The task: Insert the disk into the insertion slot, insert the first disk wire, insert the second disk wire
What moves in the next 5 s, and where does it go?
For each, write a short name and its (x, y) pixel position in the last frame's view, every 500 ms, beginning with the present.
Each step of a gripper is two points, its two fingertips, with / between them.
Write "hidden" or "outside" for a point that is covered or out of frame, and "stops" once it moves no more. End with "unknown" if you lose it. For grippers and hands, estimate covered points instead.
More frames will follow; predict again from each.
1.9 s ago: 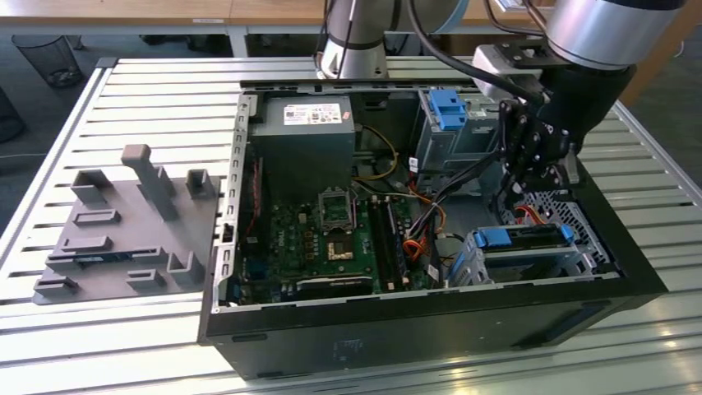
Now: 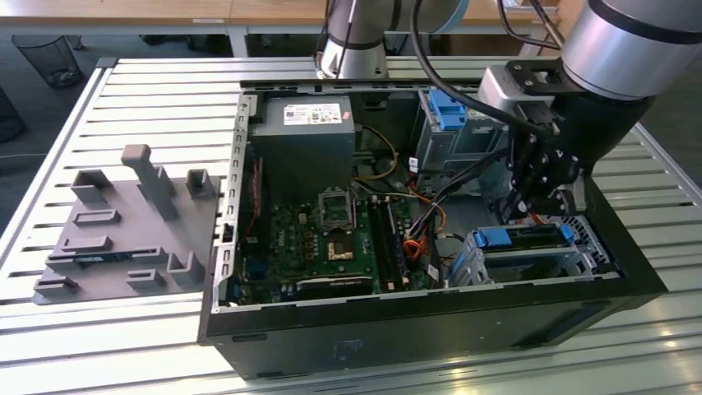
gripper: (511, 212)/(513, 216) (512, 214)/(514, 217) (513, 212)/(514, 215) (515, 217)/(517, 220) (518, 221)/(520, 225) (521, 222)/(522, 226) stops

